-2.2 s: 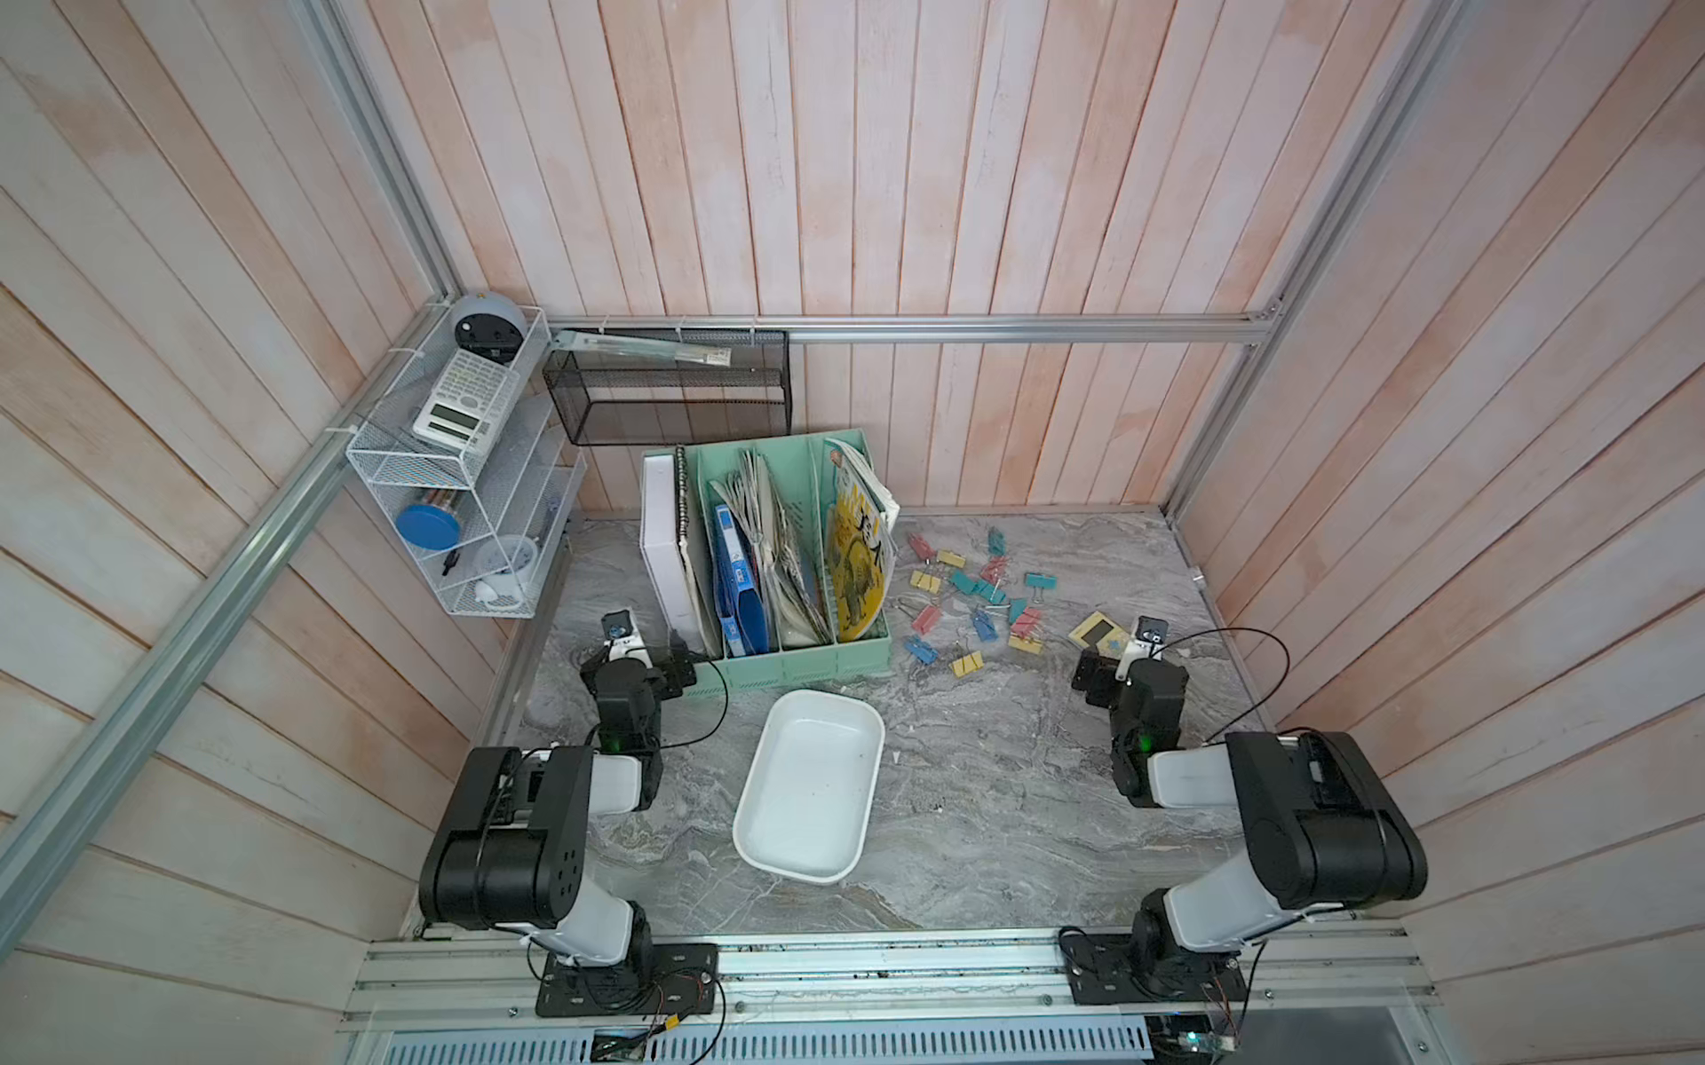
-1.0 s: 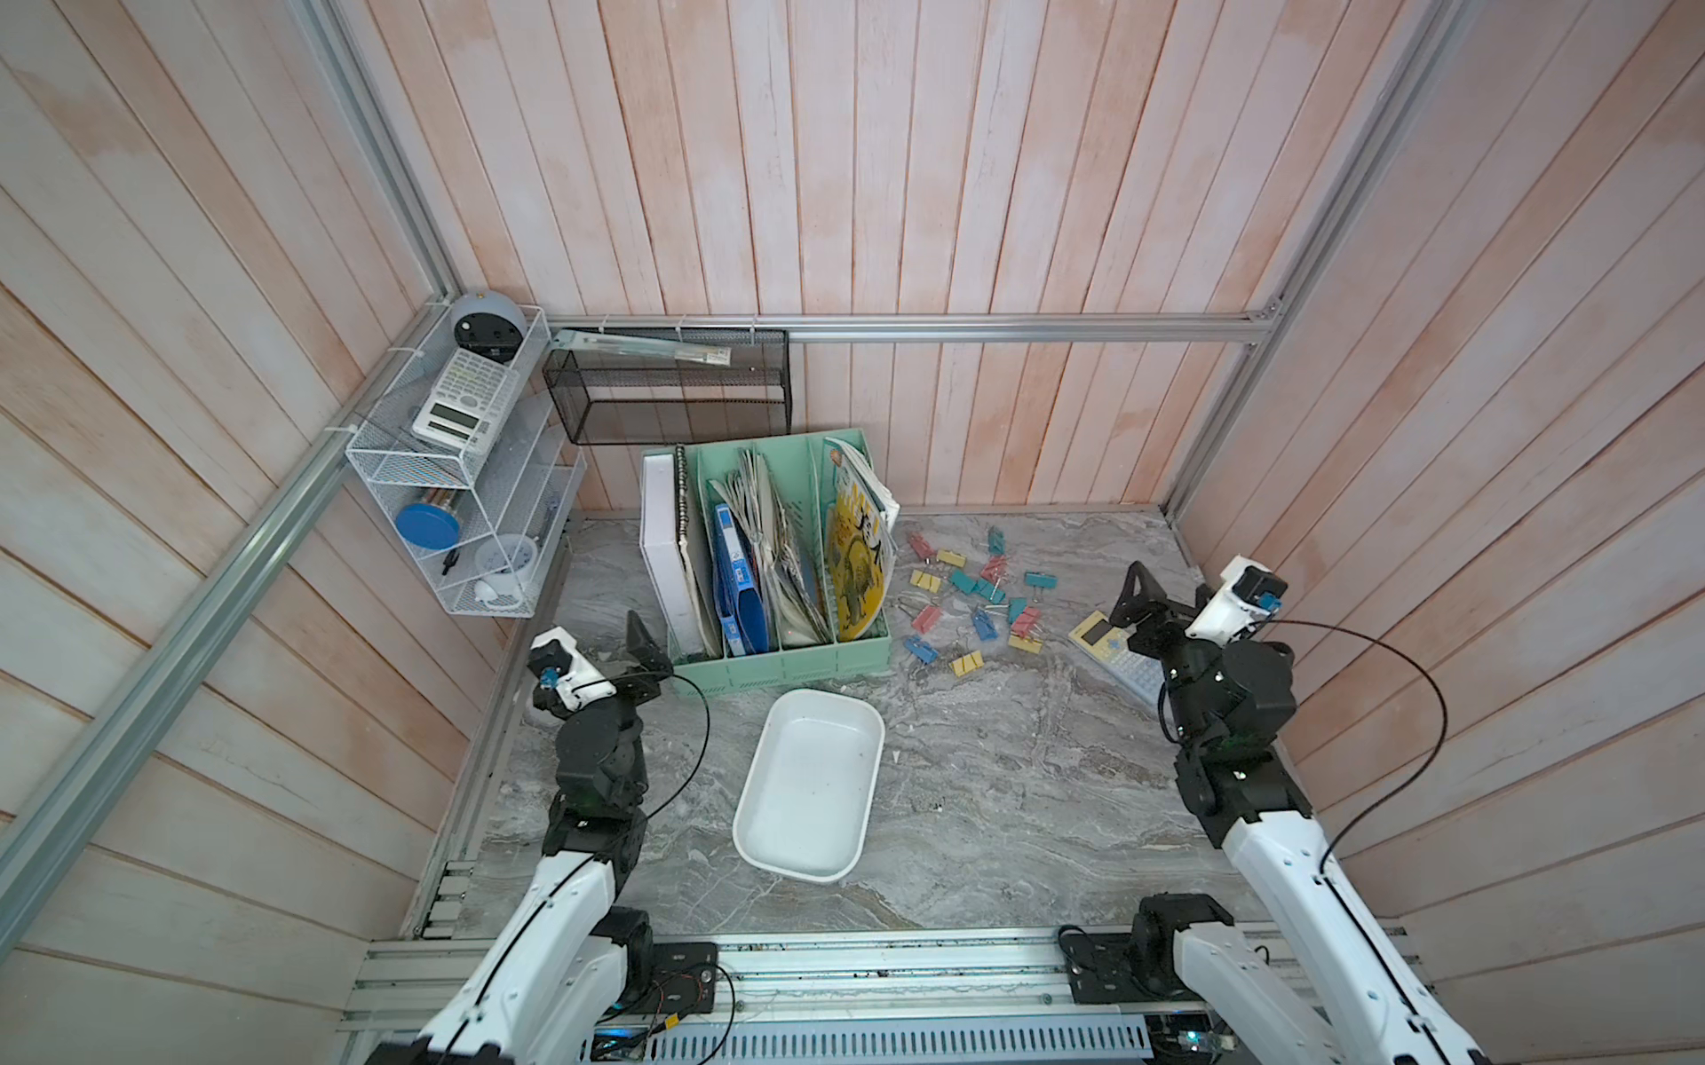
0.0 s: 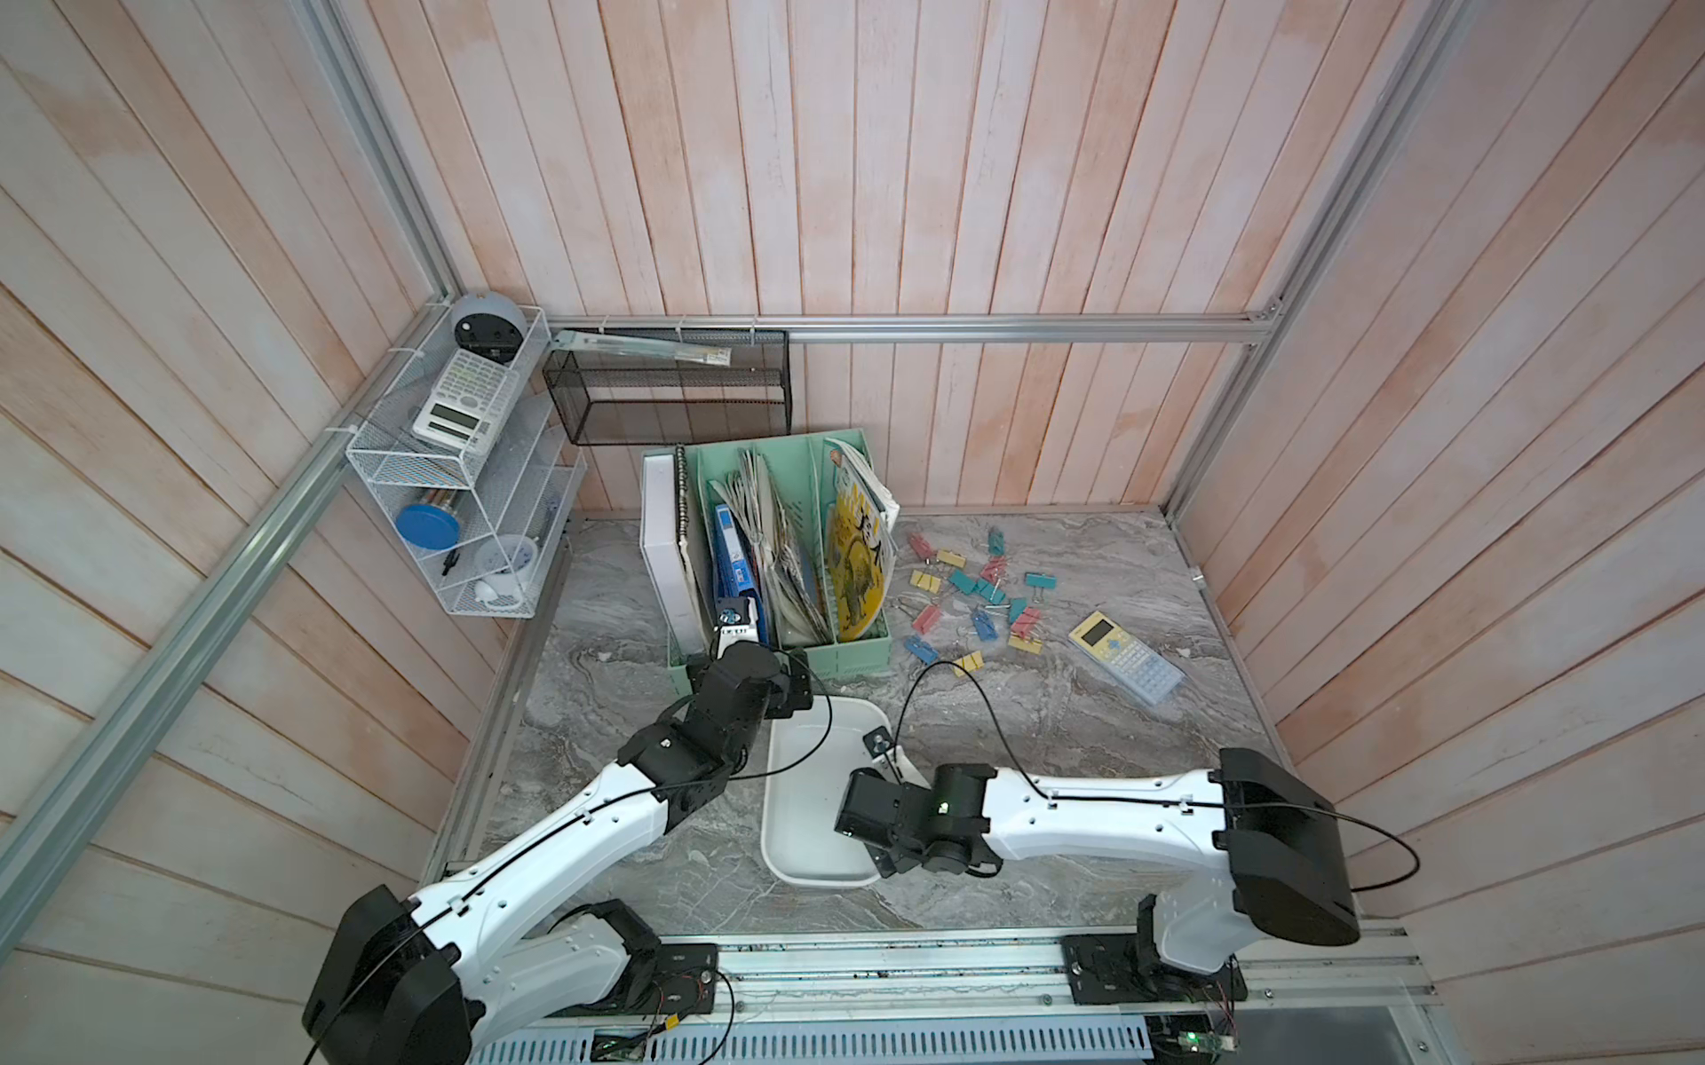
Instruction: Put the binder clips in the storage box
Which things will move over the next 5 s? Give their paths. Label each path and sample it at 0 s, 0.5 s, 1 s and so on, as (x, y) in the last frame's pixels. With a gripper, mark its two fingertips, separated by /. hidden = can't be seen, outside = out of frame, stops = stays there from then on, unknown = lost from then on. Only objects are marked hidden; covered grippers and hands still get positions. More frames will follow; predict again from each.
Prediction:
white storage box: (828, 791) (929, 793) (932, 806) (937, 825) stops
blue binder clip: (919, 650) (919, 650) (919, 650) (919, 650) (919, 650) hidden hidden hidden (902, 754) (885, 794) (887, 802)
robot's left gripper: (730, 656)/(801, 653) (777, 637)/(847, 648) (779, 647)/(847, 656) (748, 647)/(816, 647) (704, 604)/(773, 595) (686, 671)/(753, 662) stops
robot's right gripper: (884, 830)/(946, 793) (1016, 783)/(1085, 792) (1008, 822)/(1029, 824) (1028, 823)/(1034, 823) (991, 705)/(1026, 702) (909, 661)/(935, 646) (913, 647)/(921, 642) (956, 652)/(958, 651) (910, 792)/(913, 792) (895, 797)/(897, 798) (911, 793)/(938, 804)

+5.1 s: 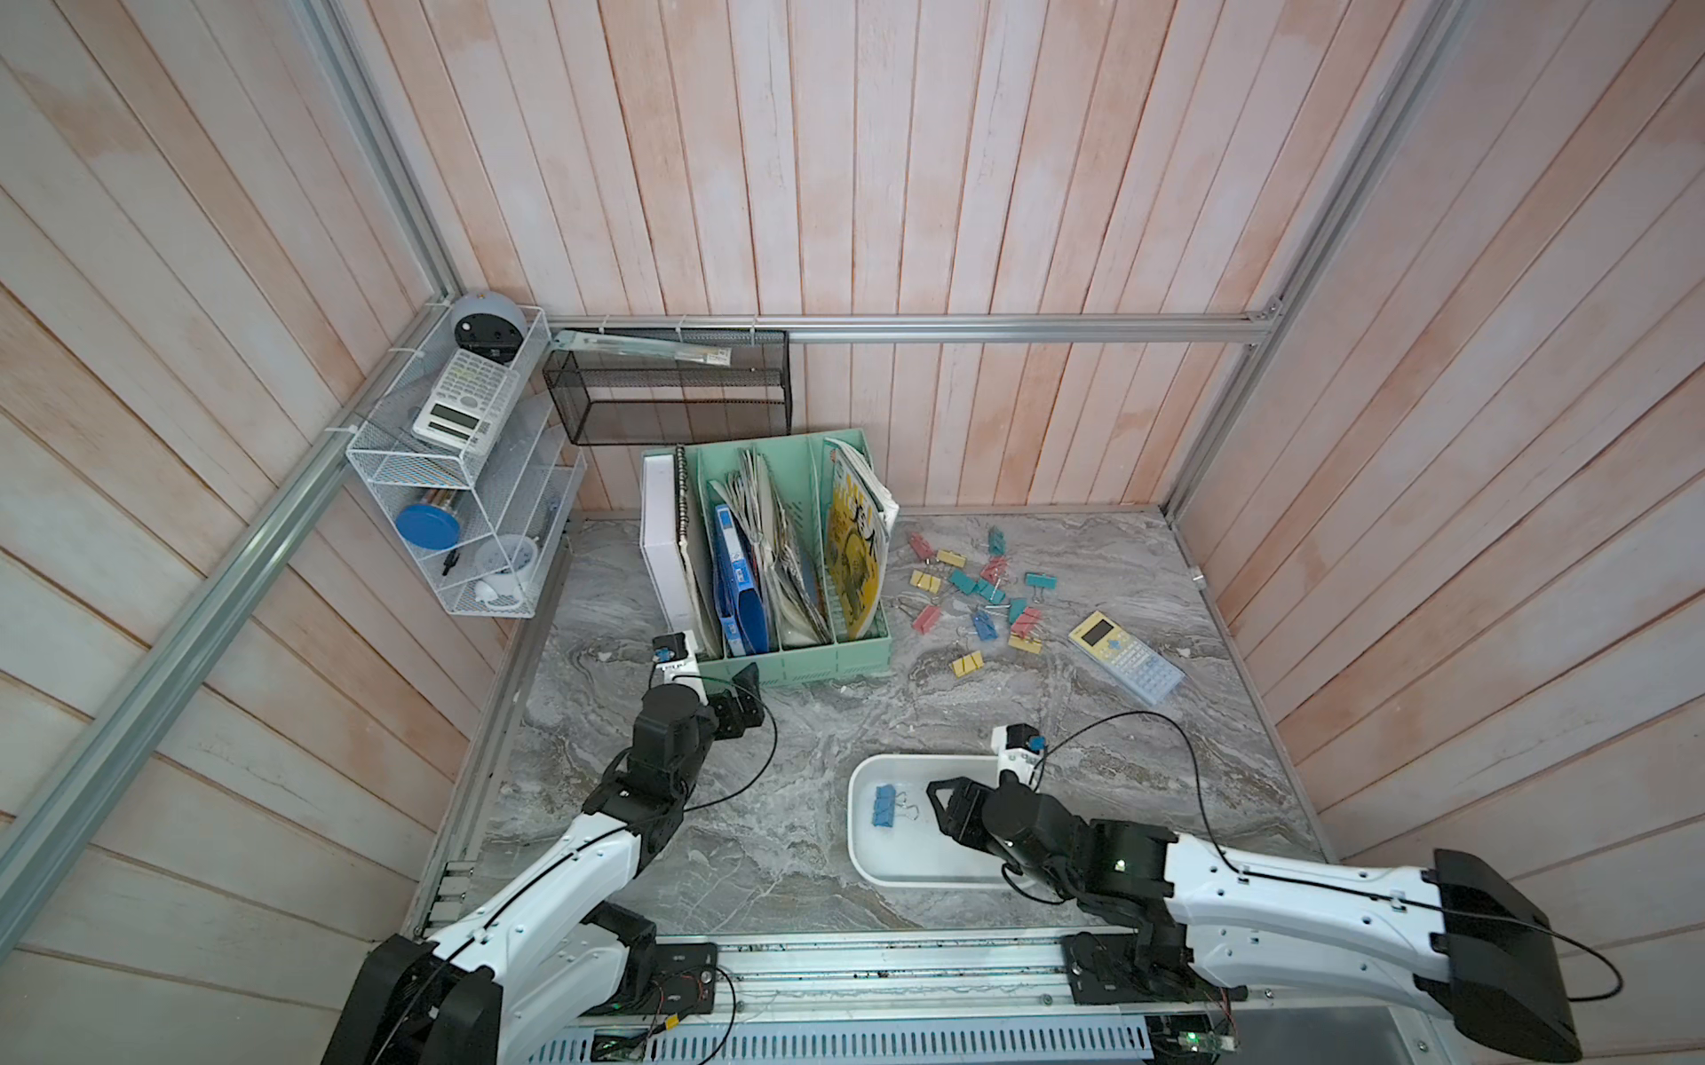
yellow binder clip: (967, 663) (967, 663) (967, 663) (967, 663) (952, 694) (936, 725) (927, 738) (928, 731) (933, 720) (899, 803) (883, 842)
robot's right gripper: (931, 785)/(959, 795) (990, 646)/(1013, 653) (950, 654)/(975, 657) (945, 626)/(981, 629) (966, 646)/(969, 647) (970, 655)/(978, 656) (929, 719)/(957, 711) (931, 724)/(932, 724) (943, 725)/(946, 725) (912, 827)/(914, 827) (889, 808)/(914, 809)

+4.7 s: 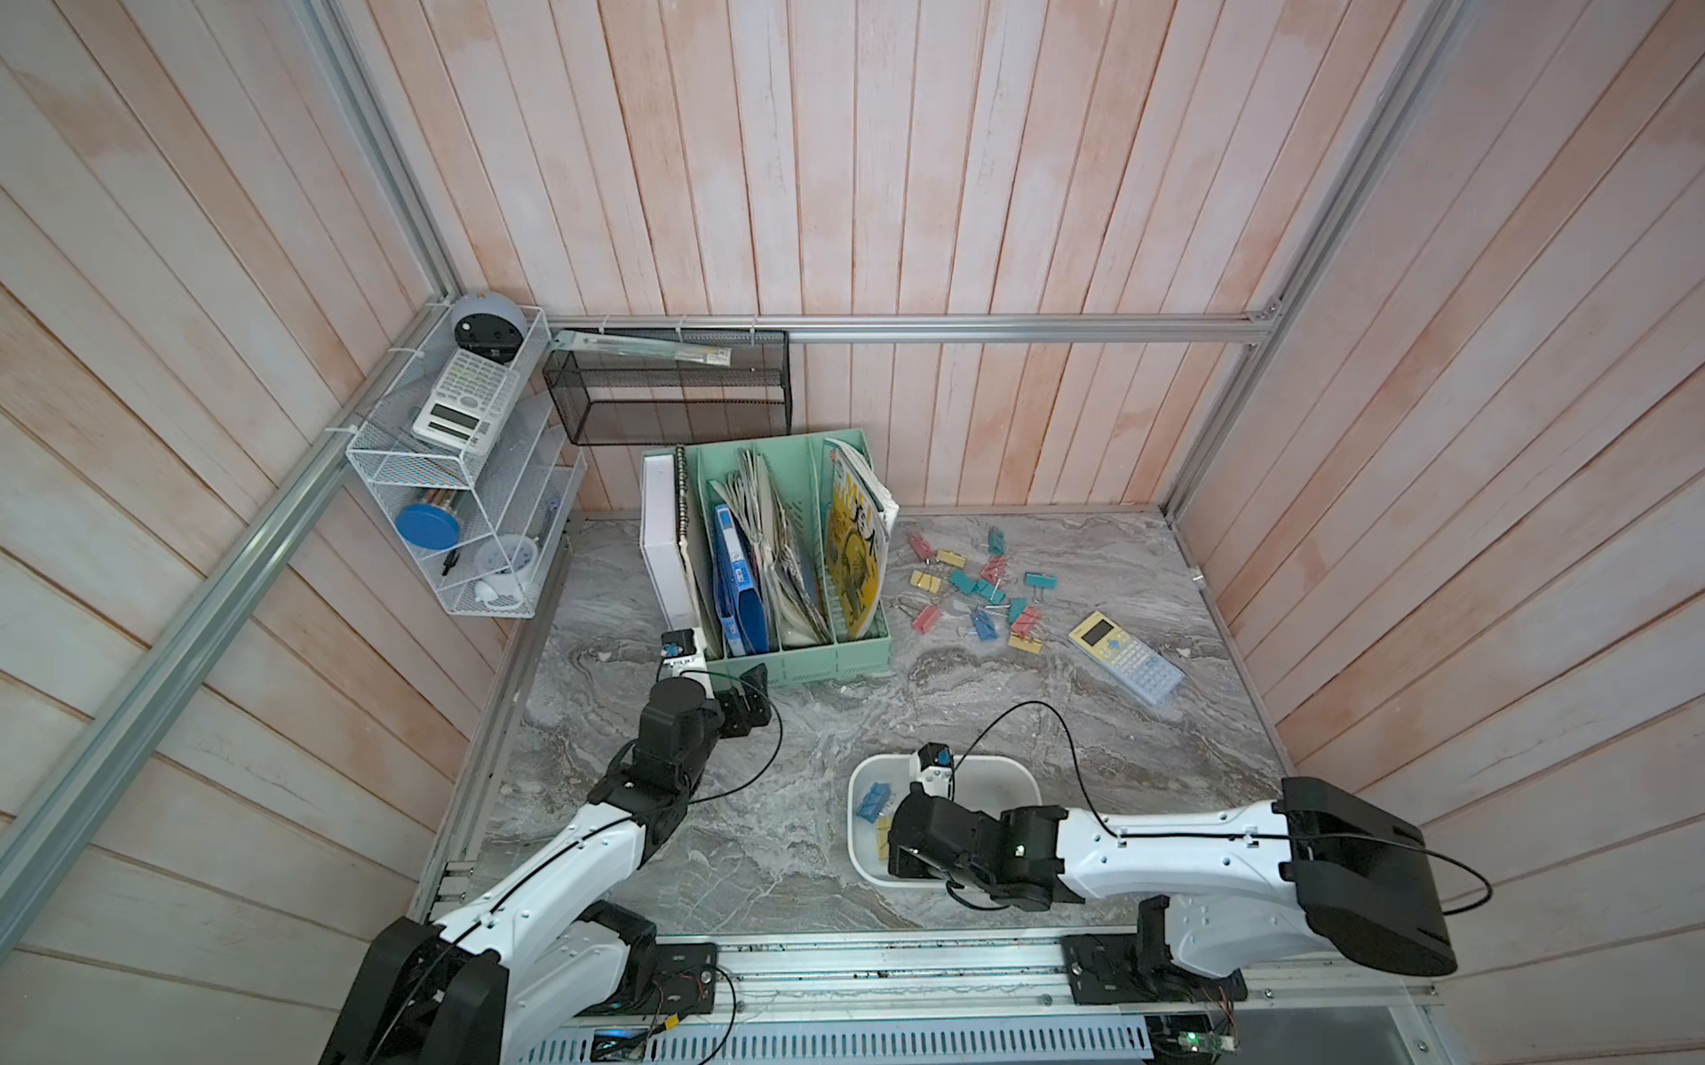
yellow binder clip: (1023, 644) (1023, 644) (1023, 644) (1015, 635) (1011, 631) (1008, 633) (1005, 636) (1002, 631) (953, 680) (920, 792) (903, 801)
robot's left gripper: (702, 677)/(764, 669) (703, 678)/(765, 670) (705, 679)/(767, 671) (708, 677)/(769, 670) (708, 677)/(770, 670) (709, 678)/(771, 671) (710, 678)/(772, 671) (710, 678)/(772, 671) (714, 678)/(775, 672) (745, 678)/(807, 683) (751, 676)/(815, 685)
robot's right gripper: (890, 835)/(893, 835) (945, 708)/(974, 712) (1048, 643)/(1067, 666) (1015, 630)/(1026, 658) (1025, 603)/(1036, 634) (1019, 631)/(1019, 633) (1012, 614)/(1024, 641) (1002, 635)/(1003, 637) (996, 627)/(997, 628) (934, 815)/(936, 815) (909, 809)/(917, 810)

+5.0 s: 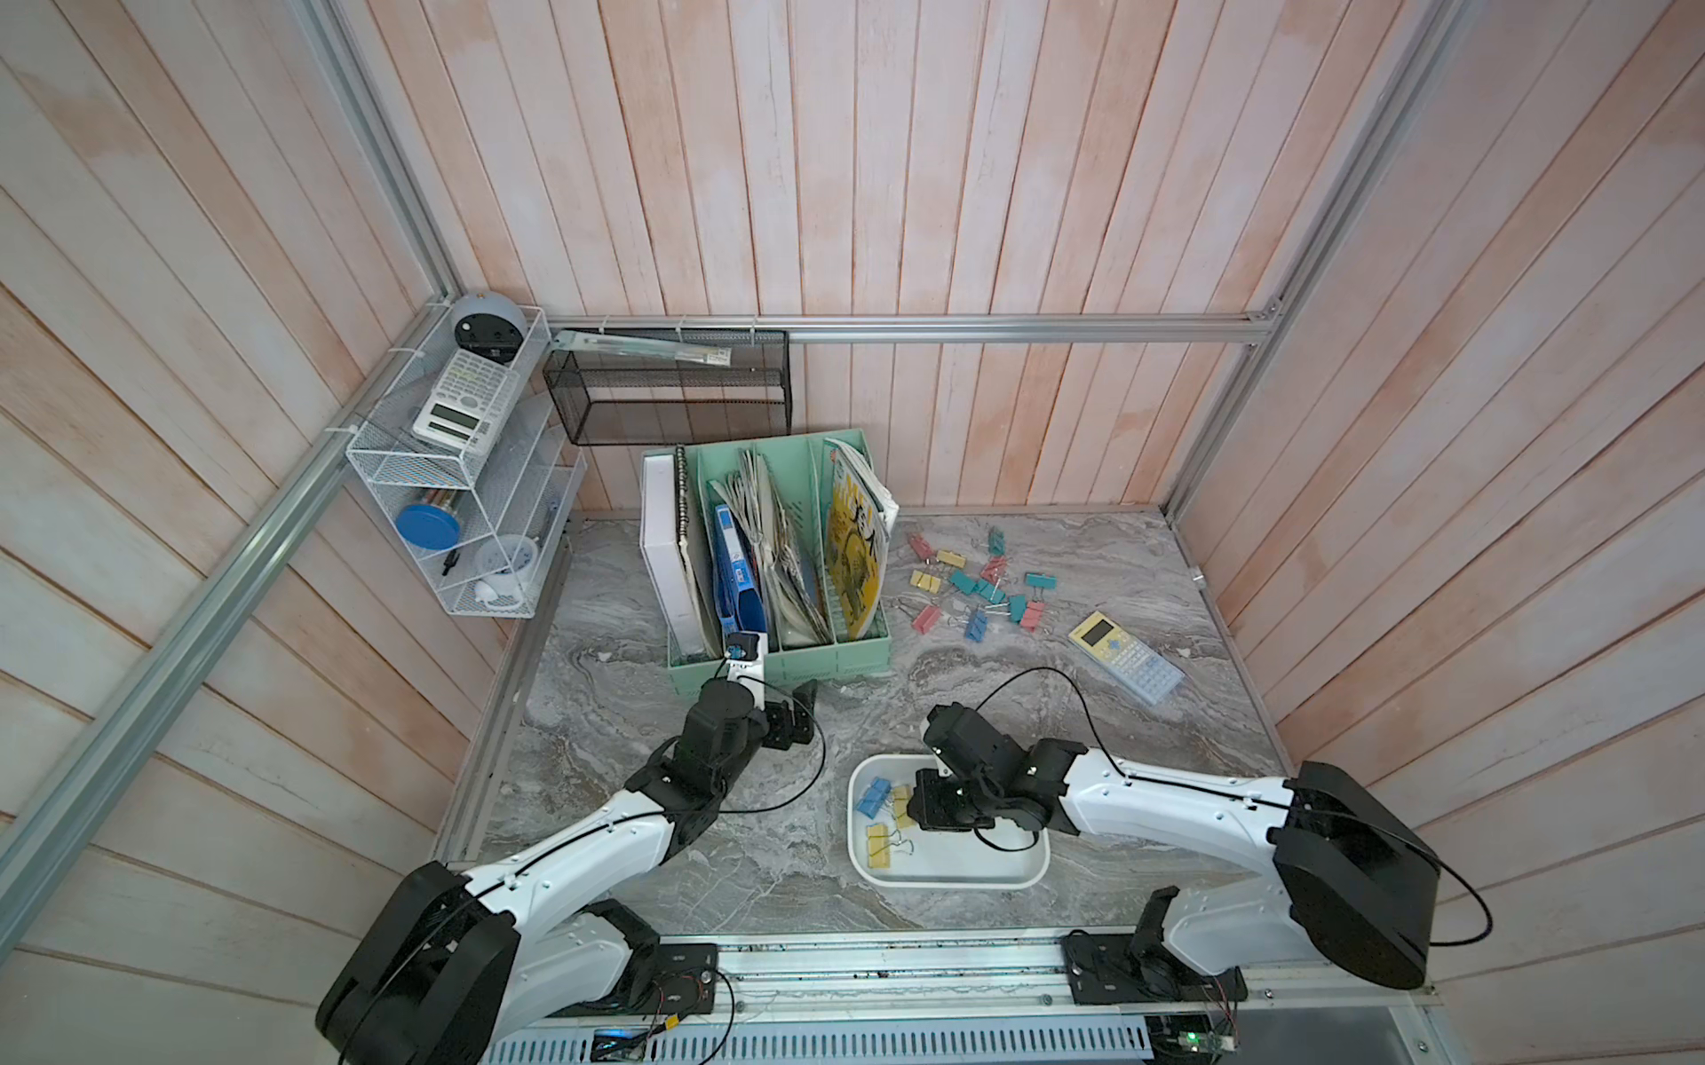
blue binder clip: (975, 626) (975, 626) (975, 626) (978, 633) (986, 655) (979, 702) (940, 785) (921, 824) (924, 836) (913, 858) (916, 860)
robot's right gripper: (909, 809)/(917, 810) (982, 698)/(1011, 703) (1000, 631)/(1022, 646) (952, 594)/(981, 600) (983, 624)/(985, 624) (1001, 664)/(1003, 665) (954, 796)/(955, 796) (940, 808)/(941, 809) (940, 837)/(941, 837) (923, 847)/(934, 849) (993, 743)/(1022, 748)

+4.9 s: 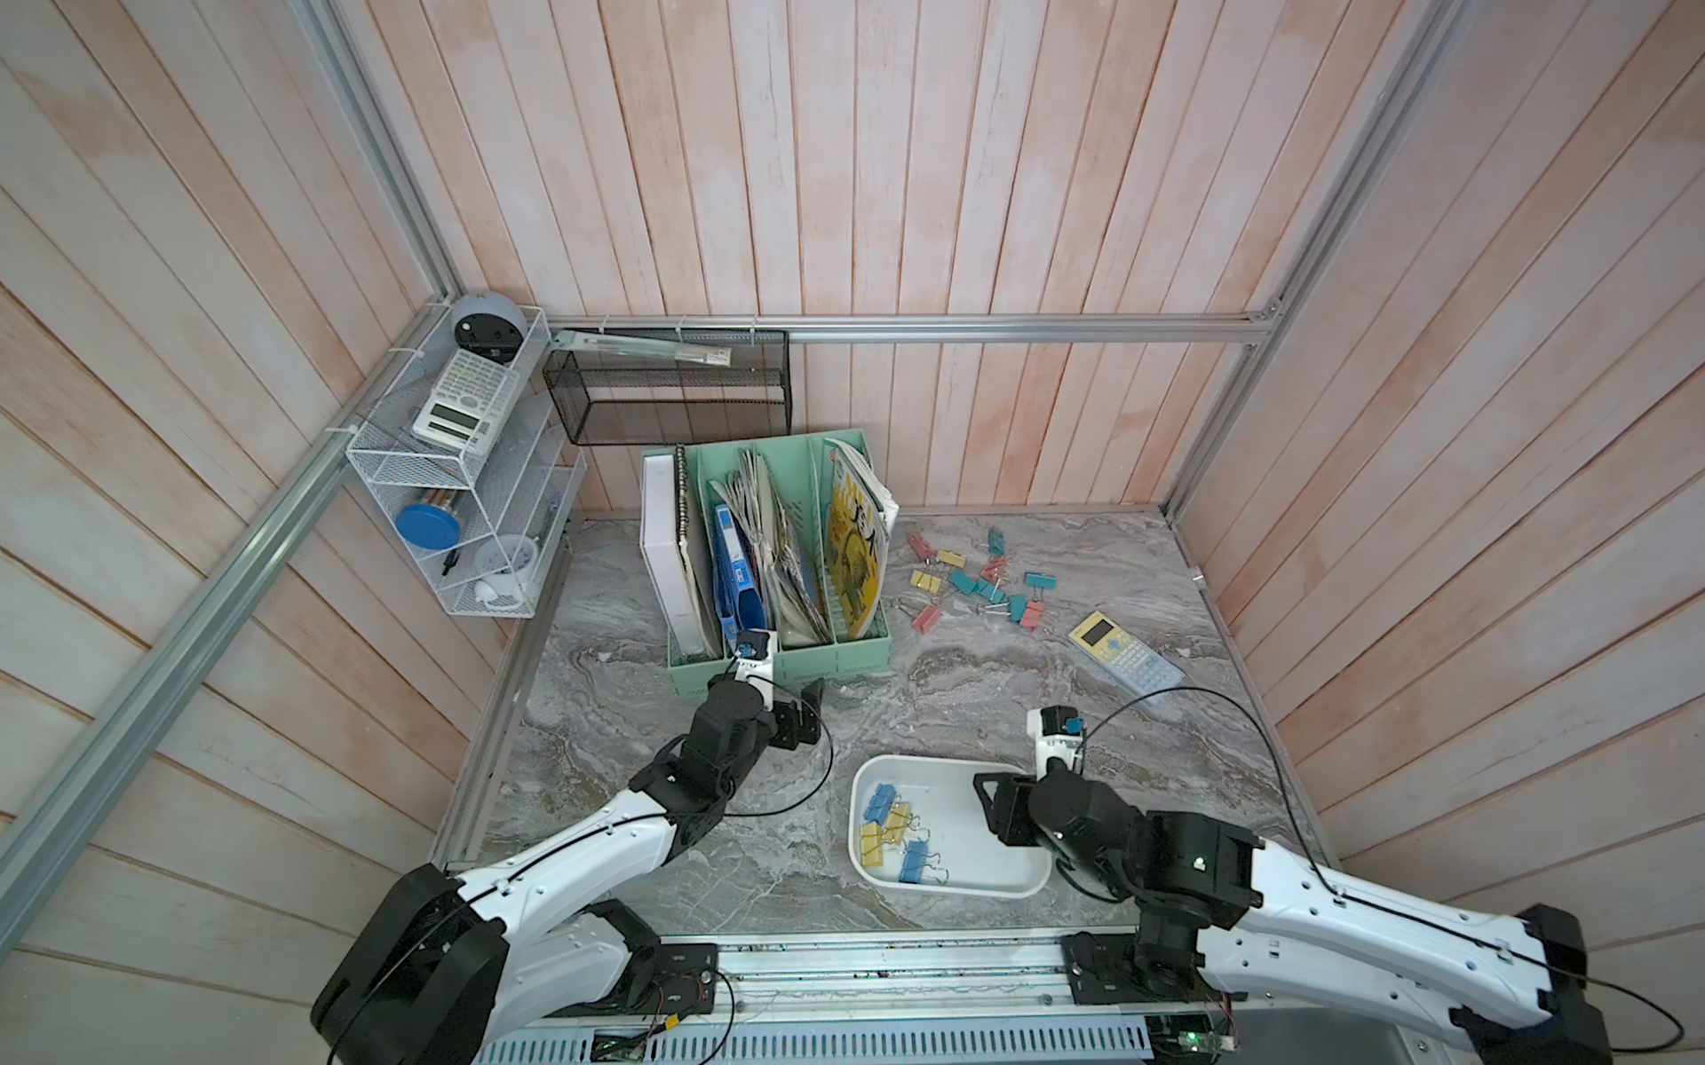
pink binder clip: (1031, 612) (1031, 612) (1033, 615) (1036, 617) (1018, 636) (943, 788) (924, 809) stops
robot's left gripper: (757, 672)/(822, 683) (757, 672)/(822, 684) (751, 670)/(818, 682) (751, 670)/(817, 683) (751, 670)/(818, 683) (754, 671)/(819, 684) (754, 670)/(819, 683) (814, 669)/(880, 692) (960, 590)/(1022, 614) (906, 591)/(959, 607) (911, 617)/(947, 629)
robot's right gripper: (977, 775)/(1005, 777) (1031, 643)/(1052, 663) (1038, 609)/(1054, 631) (1045, 603)/(1046, 604) (1034, 625)/(1035, 627) (949, 771)/(952, 771) (928, 796)/(937, 797) (1041, 682)/(1080, 702) (1071, 685)/(1102, 716) stops

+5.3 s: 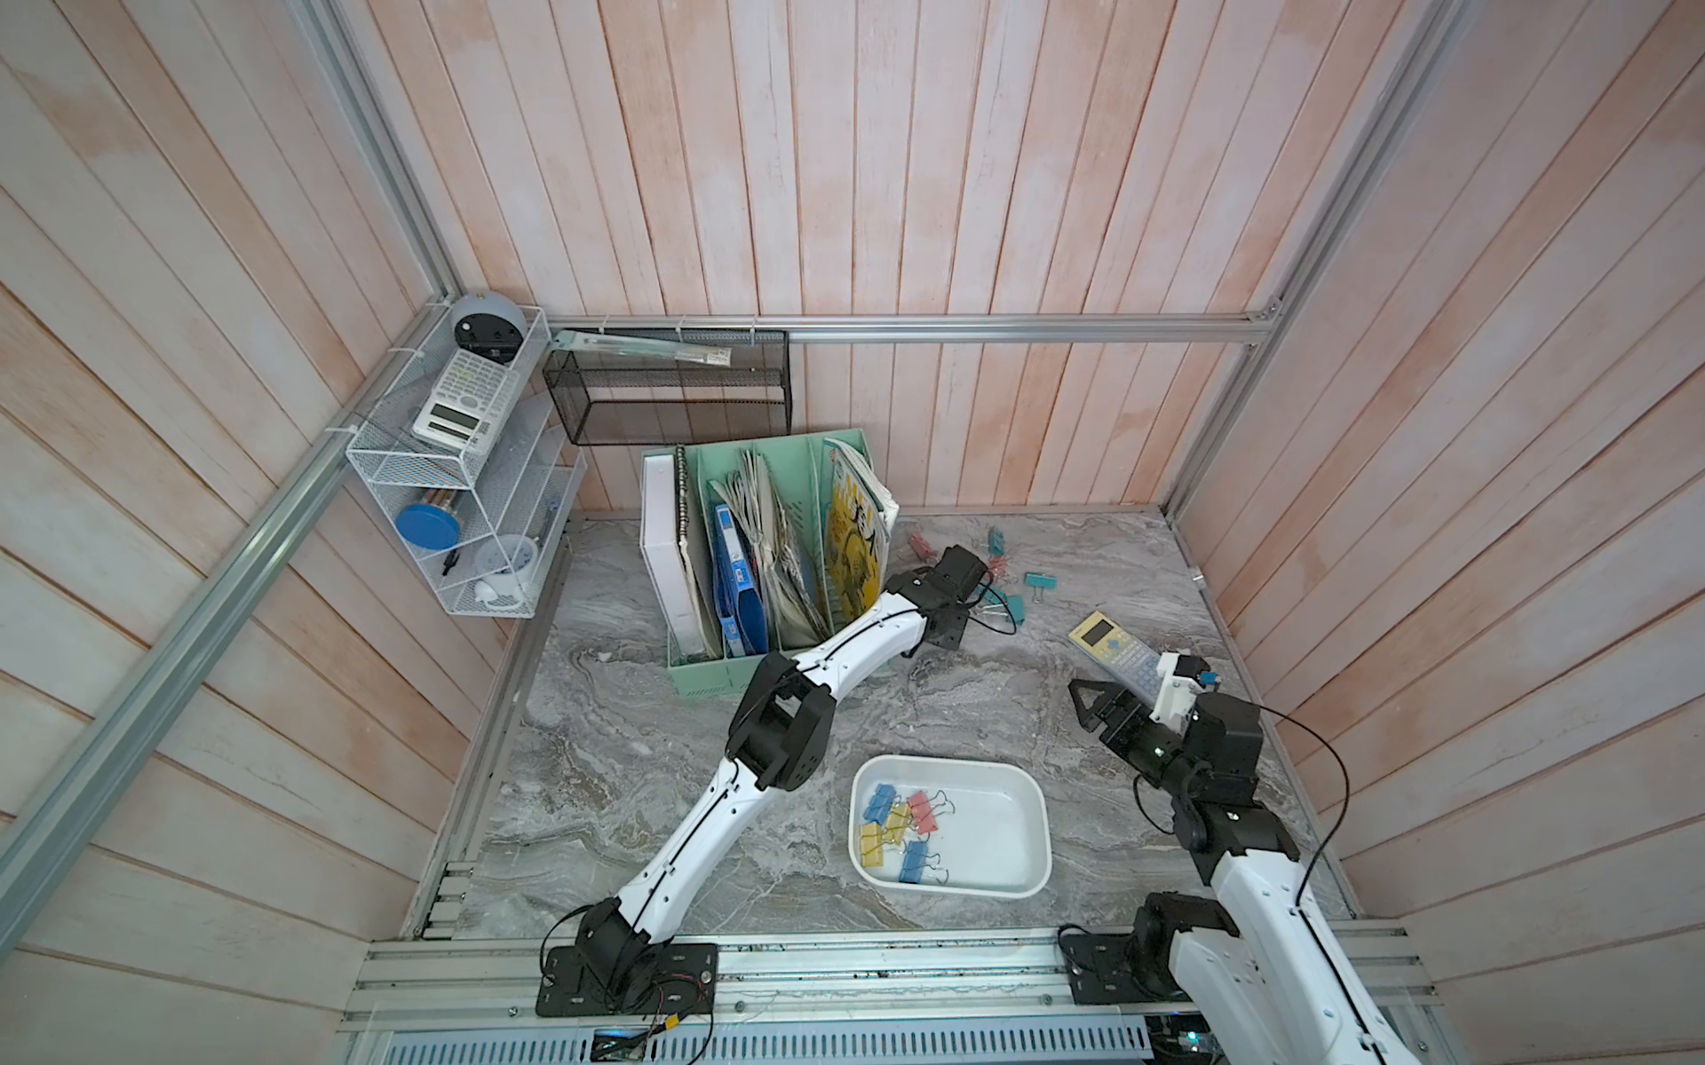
robot's left gripper: (923, 621)/(947, 629) (925, 627)/(961, 638) (930, 605)/(959, 612) (942, 620)/(958, 622) (949, 647)/(965, 652) (979, 608)/(995, 605) (1008, 593)/(1012, 580) (999, 594)/(1000, 580) (995, 593)/(997, 580) (995, 595)/(997, 581) (968, 621)/(985, 581)
robot's right gripper: (1073, 683)/(1105, 709) (1074, 683)/(1106, 709) (1075, 683)/(1107, 709) (1075, 683)/(1108, 709) (1078, 682)/(1110, 707) (1064, 680)/(1091, 695) (976, 705)/(1018, 678) (967, 659)/(1018, 636) (978, 642)/(1008, 627) (984, 623)/(995, 618) (1002, 625)/(1005, 623)

